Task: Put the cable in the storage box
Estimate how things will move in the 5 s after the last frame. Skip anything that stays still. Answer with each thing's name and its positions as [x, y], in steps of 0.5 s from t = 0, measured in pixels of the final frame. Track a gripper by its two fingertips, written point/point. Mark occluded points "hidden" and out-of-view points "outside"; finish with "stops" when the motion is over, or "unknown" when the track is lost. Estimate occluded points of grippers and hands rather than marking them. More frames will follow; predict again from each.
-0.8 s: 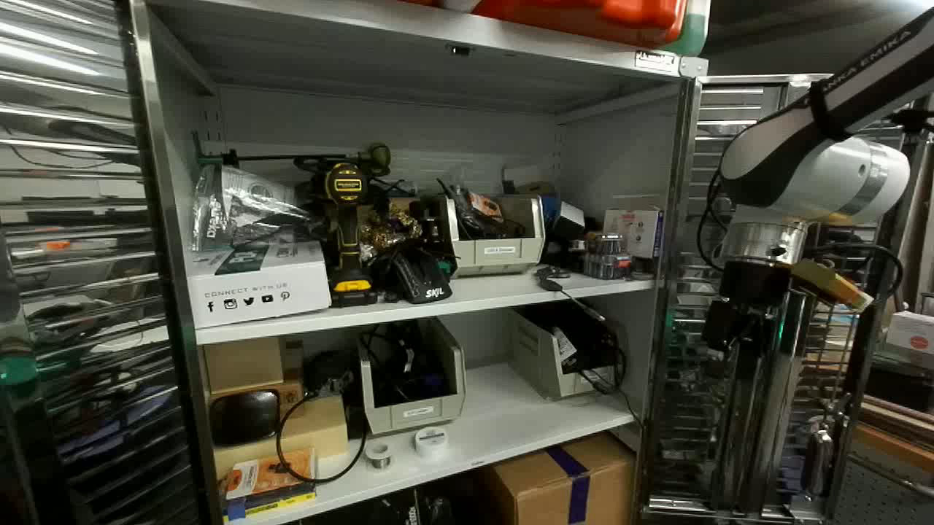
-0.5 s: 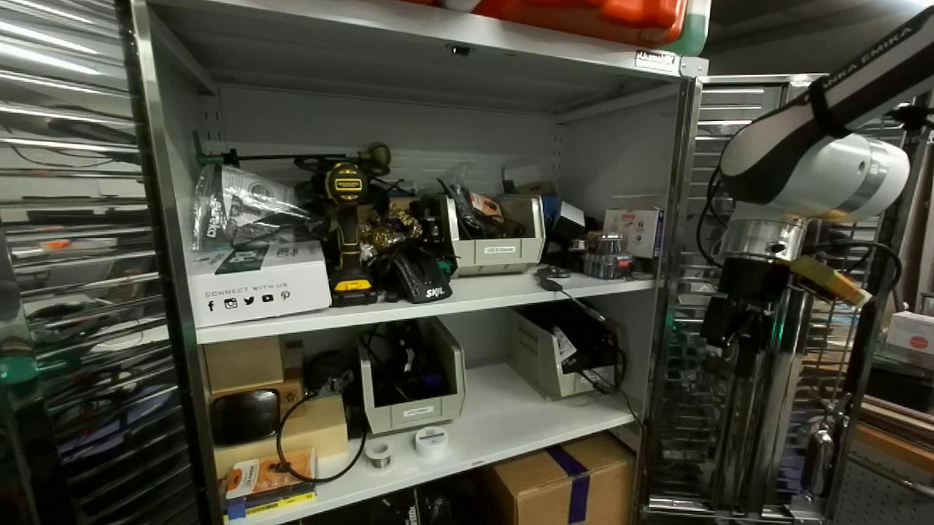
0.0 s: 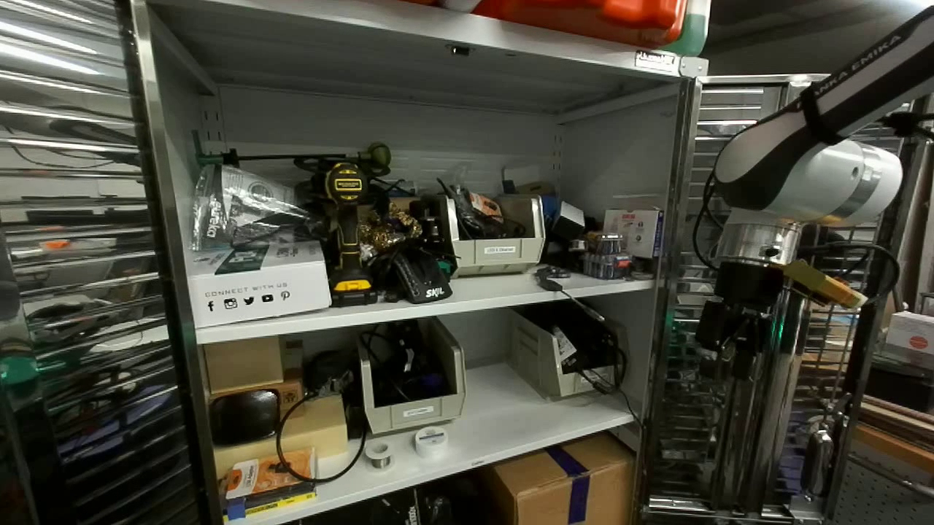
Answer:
black cable: [559, 284] [559, 284] [559, 284] [559, 284] [559, 284] [559, 284] [559, 284] [559, 284] [557, 282] [540, 269] [515, 256]
gripper: [739, 380]/[710, 380] [673, 350]/[640, 350] [627, 302]/[592, 301] [596, 286]/[561, 287] [573, 280]/[539, 283] [574, 285]/[541, 292] [559, 288]/[545, 291] [558, 288]/[545, 291] [565, 290]/[554, 294] [547, 256]/[534, 258] [519, 235]/[507, 235]

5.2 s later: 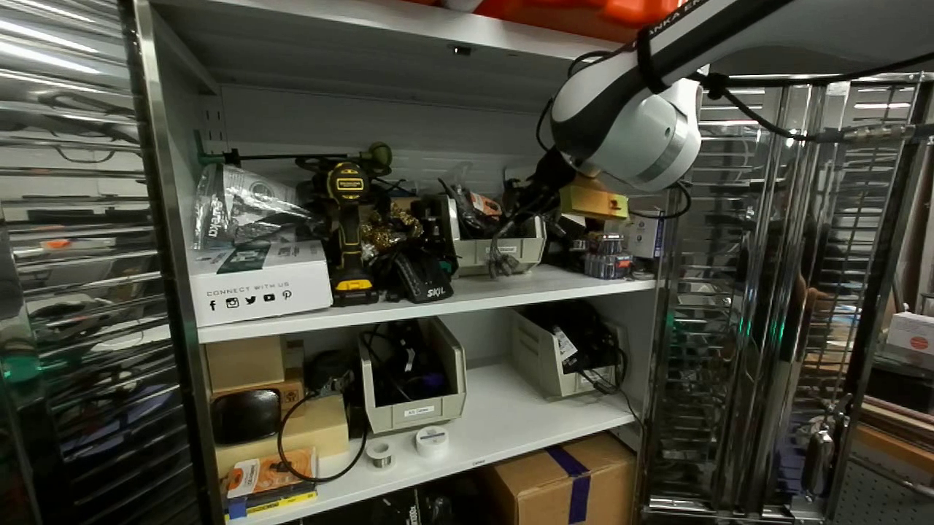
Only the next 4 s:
black cable: [505, 252] [500, 233] [495, 214] [491, 201] [496, 213] [500, 220] [506, 224] stops
gripper: [516, 224]/[503, 223] [525, 196]/[512, 194] [516, 170]/[502, 167] [504, 168]/[492, 166] [502, 179]/[490, 180] [508, 198]/[496, 200] [504, 183]/[473, 183] [508, 190]/[475, 188] [533, 212]/[501, 210]

